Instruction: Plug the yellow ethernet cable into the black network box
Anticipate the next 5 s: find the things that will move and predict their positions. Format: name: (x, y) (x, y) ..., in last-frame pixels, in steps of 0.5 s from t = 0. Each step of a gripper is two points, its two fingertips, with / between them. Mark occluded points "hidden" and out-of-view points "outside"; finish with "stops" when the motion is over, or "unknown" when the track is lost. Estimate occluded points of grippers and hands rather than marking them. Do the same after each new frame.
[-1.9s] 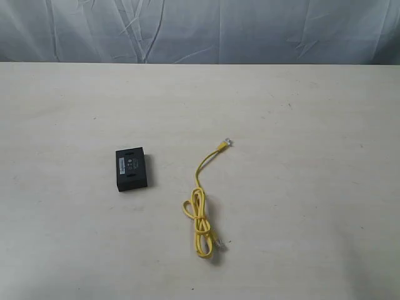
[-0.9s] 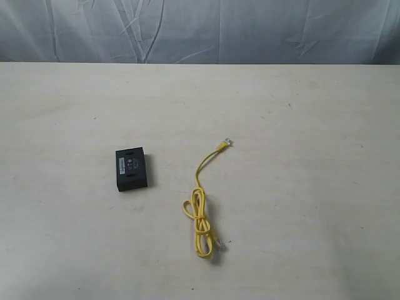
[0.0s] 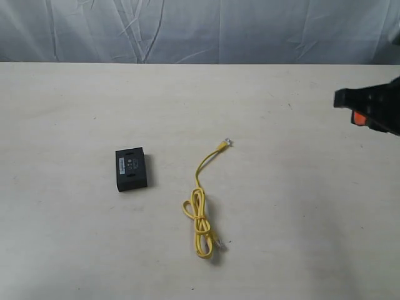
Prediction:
yellow ethernet cable: (204, 208) (204, 208) (233, 197) (262, 187) (291, 176) (258, 180) (239, 182) (241, 181) (233, 179) stops
robot's left gripper: outside outside outside outside outside outside outside outside outside (98, 151)/(98, 151) (124, 172)/(124, 172)
robot's right gripper: (353, 120)/(353, 120) (217, 140)/(217, 140) (203, 147)/(226, 153) (213, 160)/(215, 161) (220, 159)/(221, 158) (191, 182)/(192, 181) (166, 195)/(167, 194) (179, 196)/(180, 194) (167, 186)/(168, 185) (170, 185)/(171, 184) (168, 190)/(169, 189)

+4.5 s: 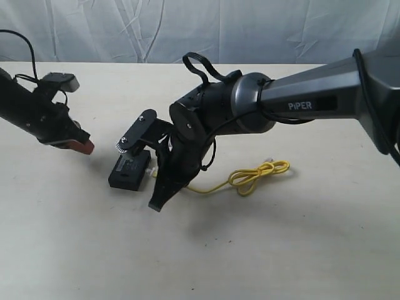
yellow ethernet cable: (234, 178) (235, 178) (235, 178) (234, 177) (233, 177) (229, 176) (226, 178) (229, 181) (232, 182) stops
robot's left gripper: (98, 151)/(98, 151) (124, 172)/(124, 172) (128, 173)/(128, 173) (128, 173)/(128, 173) (128, 173)/(128, 173) (128, 173)/(128, 174) (128, 174)/(128, 174) (128, 176)/(128, 176) (128, 177)/(128, 177) (93, 141)/(93, 141) outside
robot's right gripper: (170, 185)/(171, 184) (168, 190)/(169, 189) (172, 195)/(172, 193) (169, 191)/(169, 190) (169, 191)/(169, 190) (168, 189)/(168, 188) (157, 196)/(158, 195) (166, 193)/(167, 192) (164, 190)/(165, 190) (160, 195)/(179, 178) (257, 141)/(258, 141)

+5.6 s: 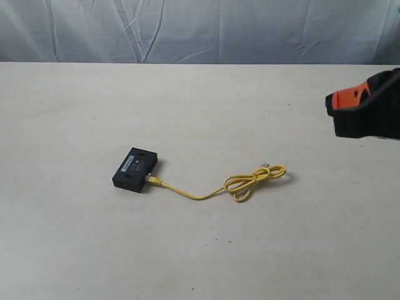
robot's right gripper: (331, 105)/(331, 105) outside outside outside stops

